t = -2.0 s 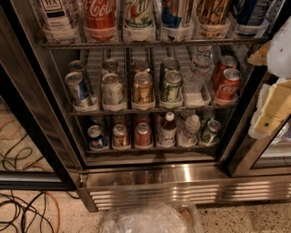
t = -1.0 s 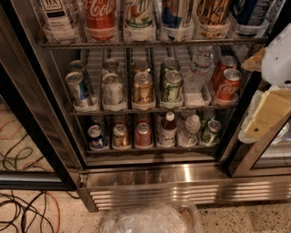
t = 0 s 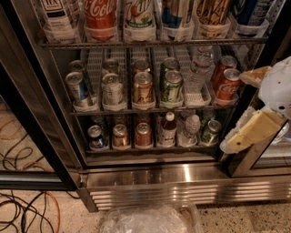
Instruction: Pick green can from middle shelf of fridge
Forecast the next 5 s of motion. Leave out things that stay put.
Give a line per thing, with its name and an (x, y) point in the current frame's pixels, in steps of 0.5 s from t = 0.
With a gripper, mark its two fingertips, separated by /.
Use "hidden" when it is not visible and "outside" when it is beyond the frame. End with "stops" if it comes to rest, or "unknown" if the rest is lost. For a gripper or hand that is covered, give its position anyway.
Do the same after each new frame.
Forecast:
robot gripper: (222, 148)/(240, 76) (204, 152)/(233, 86) (186, 155)/(226, 95) (175, 152)/(217, 97) (174, 150)/(218, 98) (172, 146)/(220, 99) (171, 137)/(225, 98) (161, 134)/(215, 101) (156, 133)/(210, 102) (153, 131)/(207, 103) (150, 130)/(205, 103)

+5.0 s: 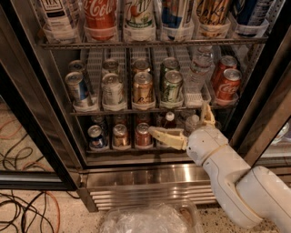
robot gripper: (150, 130)/(205, 103) (146, 128)/(200, 101) (143, 123)/(199, 100) (145, 119)/(201, 98) (148, 115)/(204, 96) (154, 109)/(201, 95) (163, 101)/(187, 93) (162, 99)/(185, 92) (160, 96)/(183, 89) (159, 92)/(183, 85) (157, 87)/(184, 82)

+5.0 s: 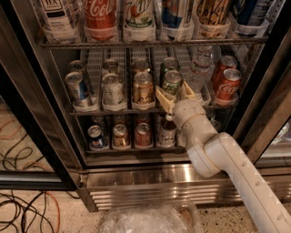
green can: (171, 87) (171, 87) (172, 86) (172, 86) (173, 84) (174, 81) (176, 78) (178, 79) (178, 82) (178, 87) (178, 94)
robot gripper: (157, 87)/(184, 82) (157, 85)/(184, 81) (159, 84)/(185, 81) (159, 85)/(185, 81) (160, 83)/(186, 79) (160, 80)/(188, 76) (161, 76)/(190, 73) (163, 78)/(192, 74) (163, 83)/(193, 78) (162, 89)/(193, 83) (162, 98)/(195, 89)

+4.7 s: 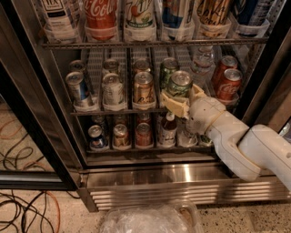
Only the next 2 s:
green can: (178, 89) (179, 96) (181, 106) (186, 116) (193, 127)
robot gripper: (163, 91)/(194, 85) (162, 101)/(195, 91) (164, 111)/(198, 100) (168, 122)/(204, 110) (175, 135)/(212, 120)

